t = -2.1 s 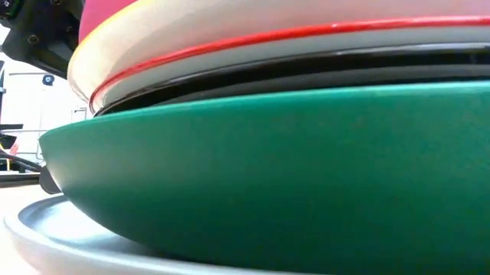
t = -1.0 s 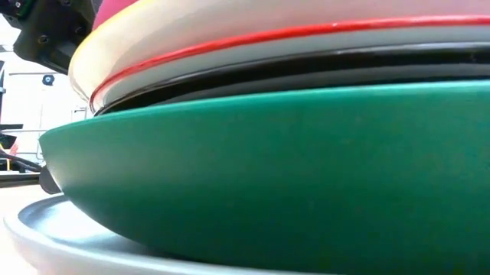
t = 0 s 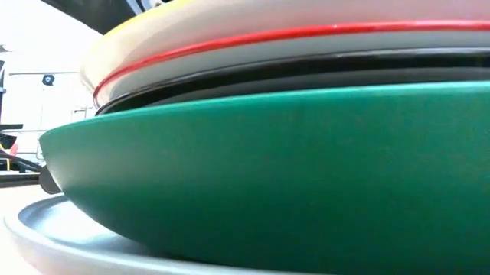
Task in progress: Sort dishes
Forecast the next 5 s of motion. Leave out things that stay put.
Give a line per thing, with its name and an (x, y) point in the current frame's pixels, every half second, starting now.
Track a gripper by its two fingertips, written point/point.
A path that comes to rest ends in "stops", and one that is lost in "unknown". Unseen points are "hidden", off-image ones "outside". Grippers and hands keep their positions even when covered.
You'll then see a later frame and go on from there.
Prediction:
black gripper: (188, 53)/(207, 19) outside outside outside outside outside (85, 21)/(77, 10) (84, 29)/(78, 22) (83, 36)/(79, 31) stops

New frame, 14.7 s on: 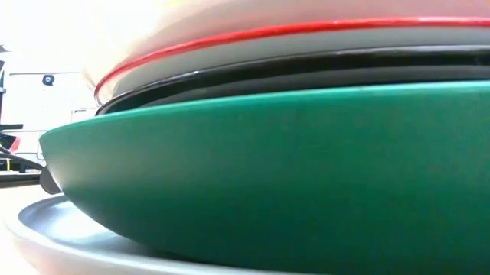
yellow patterned bowl: (302, 34) (302, 34) (302, 34) (302, 34) (302, 34) (296, 31) (289, 27) (282, 23) (299, 31) stops

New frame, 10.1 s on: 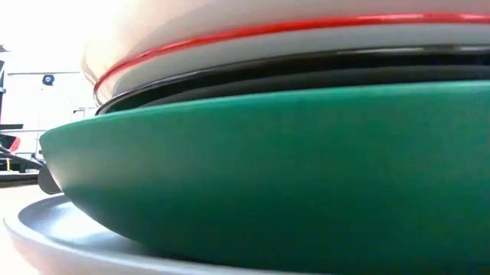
yellow patterned bowl: (299, 31) (299, 31) (299, 31) (299, 31) (299, 31) (299, 31) (299, 31) (305, 34) (338, 35) (386, 31) (433, 28)
black gripper: outside outside outside outside outside (78, 37)/(81, 24) (116, 66)/(127, 37) (153, 108)/(173, 69) (197, 104)/(221, 73) (258, 75)/(284, 53) (318, 45)/(346, 34)

